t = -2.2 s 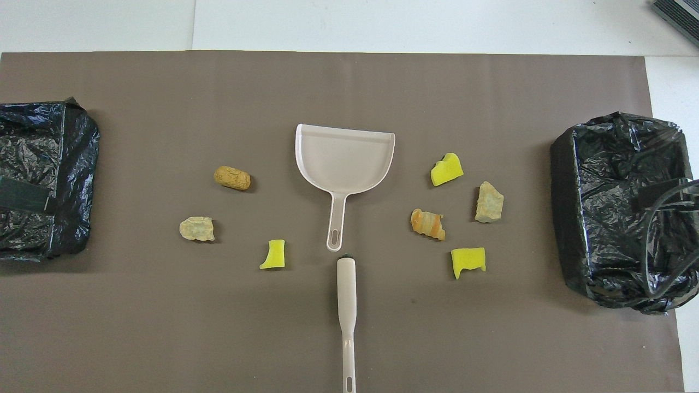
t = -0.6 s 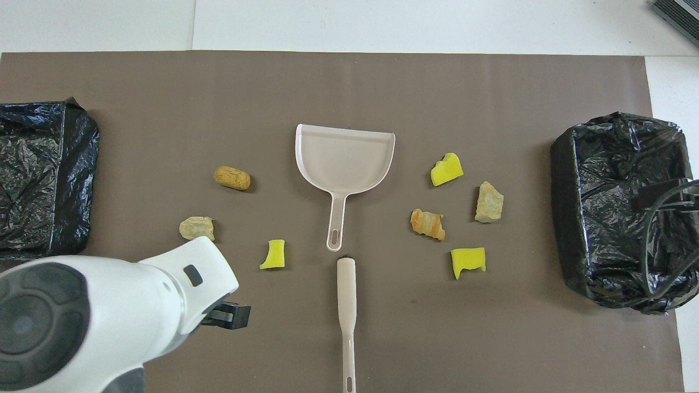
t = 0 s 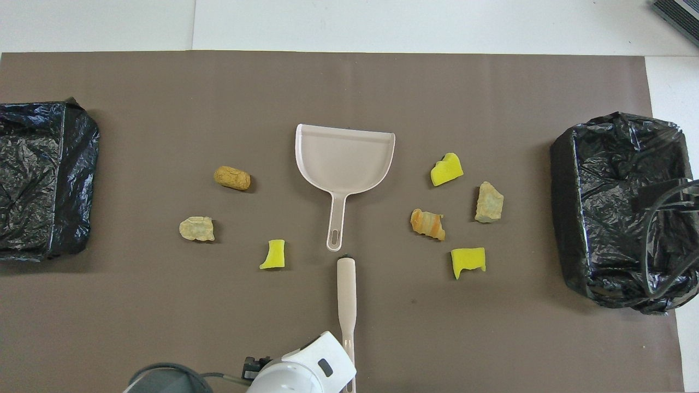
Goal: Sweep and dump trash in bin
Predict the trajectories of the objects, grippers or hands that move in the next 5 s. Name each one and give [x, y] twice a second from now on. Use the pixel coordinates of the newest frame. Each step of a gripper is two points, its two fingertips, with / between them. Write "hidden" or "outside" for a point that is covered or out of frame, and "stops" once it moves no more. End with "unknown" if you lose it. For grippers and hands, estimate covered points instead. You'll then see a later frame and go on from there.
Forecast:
beige hand brush: [347, 320] [347, 320] [347, 320] [342, 322] [308, 311] [241, 257] [195, 195] [180, 150] [186, 184] [184, 220] [161, 227]
brown oval bread piece: [232, 178] [232, 178] [232, 178] [232, 178] [232, 178] [232, 178] [232, 178] [232, 178] [234, 183] [245, 217] [251, 226]
robot's left gripper: [316, 365]/[266, 358] [346, 381]/[301, 377] [366, 355]/[326, 354] [348, 357]/[335, 357] [312, 349]/[300, 348] [230, 293]/[217, 291] [180, 224]/[168, 219] [155, 178]/[146, 170] [156, 204]/[150, 195] [147, 250]/[141, 240] [137, 254]/[127, 245]
robot's right gripper: [698, 210]/[636, 207] [698, 210]/[636, 207] [698, 210]/[636, 207] [698, 210]/[636, 207] [698, 210]/[636, 207] [698, 210]/[636, 207] [688, 208]/[628, 208] [544, 187]/[491, 185] [419, 194]/[374, 186] [352, 221]/[311, 210] [354, 219]/[315, 209]

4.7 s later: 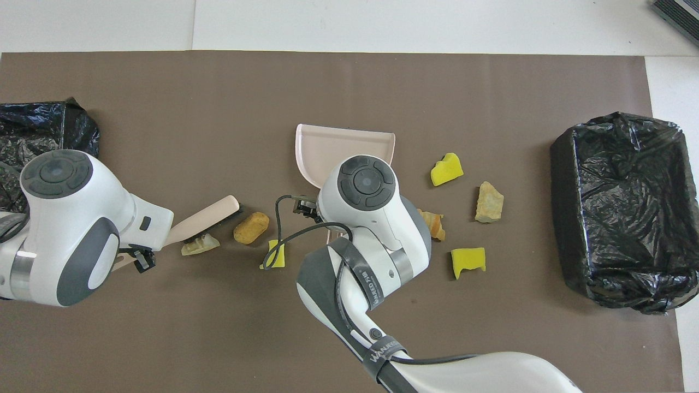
beige dustpan: [344, 166] [344, 166] [344, 166] [348, 165] [365, 159] [377, 157] [373, 198] [361, 262] [354, 265] stops
beige hand brush: [183, 230] [146, 225] [121, 244] [135, 250] [164, 255] [185, 260] [206, 264] [245, 270] [282, 287] [308, 305] [283, 270]
brown oval bread piece: [251, 227] [250, 226] [248, 224] [248, 224] [249, 224] [250, 223] [258, 222] [276, 220] [303, 216] stops
pale bread piece with striped crust: [200, 245] [198, 239] [197, 235] [198, 235] [208, 235] [217, 236] [235, 240] [271, 244] [300, 247] [319, 257] [319, 258]
small yellow sponge scrap: [274, 254] [274, 254] [274, 254] [274, 254] [274, 254] [274, 254] [275, 255] [286, 255] [306, 258] stops
robot's left gripper: [146, 254]/[140, 244] [129, 257]/[118, 251] [111, 277]/[98, 275] [123, 280]/[110, 279] [148, 283]/[136, 281] [202, 296]/[190, 295] [221, 302]/[209, 301] [248, 300]/[236, 300] [286, 318]/[274, 318] [312, 340]/[299, 339] [307, 324]/[293, 324]
robot's right gripper: [349, 222]/[310, 212] [354, 221]/[314, 211] [348, 223]/[322, 217] [343, 220]/[330, 218] [383, 210]/[369, 211] [435, 229]/[423, 239] [446, 254]/[442, 268] [424, 266]/[422, 281] [415, 272]/[412, 286] stops

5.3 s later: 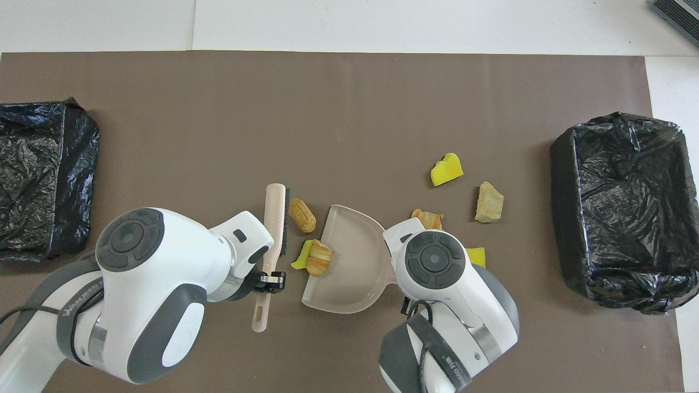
beige dustpan: [354, 262] [354, 262] [354, 262] [354, 262] [354, 262] [354, 262] [354, 262] [354, 262] [354, 261] [360, 248] [386, 209]
beige hand brush: [270, 251] [265, 230] [280, 257] [307, 292] [304, 303] [304, 308] [327, 321] [322, 361] [309, 383] [315, 383] [335, 375]
brown oval bread piece: [301, 215] [302, 215] [315, 220] [341, 229] [343, 229] [343, 229] [343, 229] [343, 229] [344, 228] [350, 214] [379, 174]
pale bread piece with striped crust: [319, 259] [319, 259] [326, 265] [345, 279] [350, 279] [351, 278] [359, 278] [366, 277] [366, 277] [372, 264] [396, 228]
small yellow sponge scrap: [304, 255] [304, 256] [311, 262] [330, 276] [327, 281] [325, 280] [346, 284] [348, 297] [342, 295] [347, 280] [368, 241]
robot's left gripper: [274, 286]/[262, 286] [257, 257]/[246, 255] [269, 285]/[259, 282] [308, 327]/[297, 324] [306, 339]/[293, 338] [309, 336]/[296, 338] [340, 351]/[328, 352] outside outside outside outside
robot's right gripper: [416, 276]/[412, 289] [416, 271]/[413, 285] [417, 271]/[413, 285] [417, 272]/[414, 285] [417, 271]/[414, 285] [417, 271]/[414, 285] [417, 271]/[414, 285] [417, 272]/[413, 285] [417, 271]/[414, 285] [426, 256]/[422, 270] [453, 225]/[447, 238]

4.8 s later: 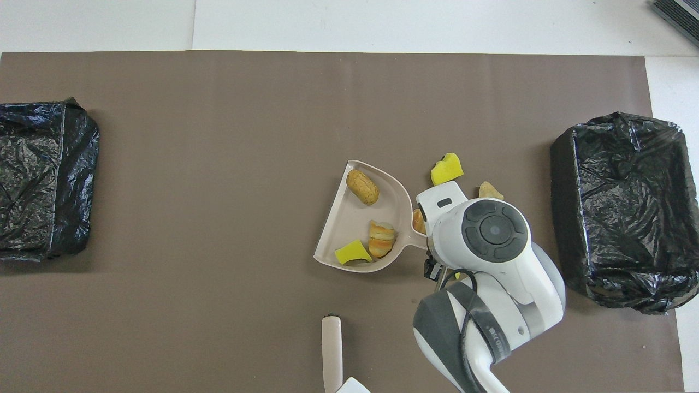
beige dustpan: [369, 221] [441, 187] [555, 175] [672, 185] [680, 200] [661, 200] [658, 198] [647, 167] [545, 131] [431, 133] [353, 154]
brown oval bread piece: [363, 187] [433, 152] [544, 140] [656, 153] [653, 171] [596, 182] [590, 191] [589, 194] hidden [589, 194] [589, 194]
pale bread piece with striped crust: [380, 239] [450, 209] [563, 197] [678, 205] [675, 215] [603, 224] [597, 229] [598, 233] hidden [598, 234] [598, 234]
small yellow sponge scrap: [353, 253] [419, 219] [531, 204] [647, 211] [648, 224] [603, 251] [605, 255] [618, 250] hidden [624, 248] [624, 248]
robot's left gripper: outside outside outside [303, 321]/[258, 318] [202, 254]/[148, 246] [141, 240]/[77, 230] [140, 237]/[76, 227] [137, 236]/[73, 224] [120, 222]/[56, 210] [107, 203]/[42, 190] [106, 198]/[40, 184]
robot's right gripper: [439, 235]/[433, 249] [519, 204]/[513, 219] [659, 194]/[655, 209] outside outside outside outside outside [625, 167]/[611, 181] [445, 193]/[429, 196] [349, 216]/[334, 213]

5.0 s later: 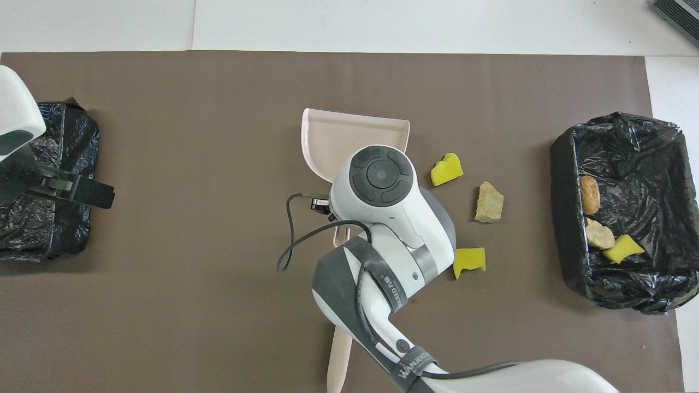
beige dustpan: [354, 154] [329, 165] [322, 174] [322, 174] [322, 174] [322, 174] [322, 174] [322, 174] [322, 174] [321, 172] [313, 168]
beige hand brush: [336, 372] [336, 372] [336, 372] [336, 372] [336, 372] [336, 372] [336, 372] [336, 372] [329, 369] [335, 359] [381, 324]
robot's left gripper: [106, 198]/[40, 184] [107, 198]/[40, 185] [114, 197]/[49, 183] [109, 194]/[42, 181] [161, 169]/[96, 162] [269, 175]/[219, 174] [318, 204]/[275, 204] [337, 219]/[296, 222] [329, 218]/[304, 219] [323, 216]/[309, 217] [284, 207]/[270, 202]
robot's right gripper: [351, 214]/[337, 212] [325, 224]/[312, 222] [329, 226]/[307, 226] [349, 234]/[307, 232] [362, 325]/[314, 325] outside outside outside outside outside [399, 368]/[386, 367]

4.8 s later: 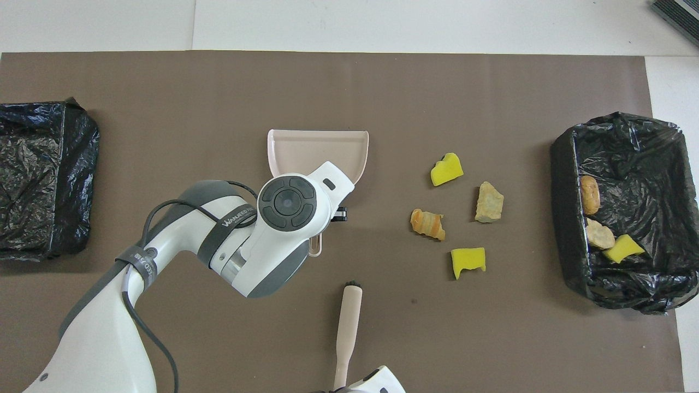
beige dustpan: [318, 168] [304, 169] [314, 190] [324, 206] [339, 231] [338, 238] [337, 242] [337, 243] [335, 245] stops
beige hand brush: [345, 346] [457, 277] [523, 229] [525, 216] [477, 228] [427, 236] [390, 242] [435, 249] [474, 274] [491, 299] [414, 295]
heart-shaped yellow sponge scrap: [447, 169] [447, 169] [447, 169] [447, 169] [441, 168] [421, 166] [406, 165] stops
orange striped croissant piece: [428, 224] [428, 224] [428, 224] [428, 224] [428, 224] [380, 223] [341, 223] [339, 223] [336, 226] [332, 228] [327, 226]
pale bread chunk: [489, 203] [489, 203] [489, 203] [489, 203] [456, 220] [405, 226] [366, 229] [365, 230] [361, 232] [357, 234] [350, 236]
notched yellow sponge scrap: [469, 261] [469, 261] [469, 261] [469, 261] [469, 261] hidden hidden hidden hidden [464, 261] [398, 253]
robot's left gripper: [303, 210]/[288, 207] [267, 208]/[256, 198] [265, 214]/[259, 200] [284, 238]/[280, 224] [290, 249]/[287, 235] [289, 258]/[287, 244] [289, 259]/[287, 245] [286, 260]/[283, 246] [282, 264]/[279, 250] stops
robot's right gripper: [374, 382]/[362, 381] [465, 321]/[451, 321] [544, 271]/[531, 274] [538, 248]/[525, 251] [485, 267]/[474, 269] [421, 282]/[410, 282] [391, 287]/[380, 286] [479, 311]/[466, 310] [522, 346]/[509, 345] [475, 340]/[463, 338] [390, 334]/[379, 331]

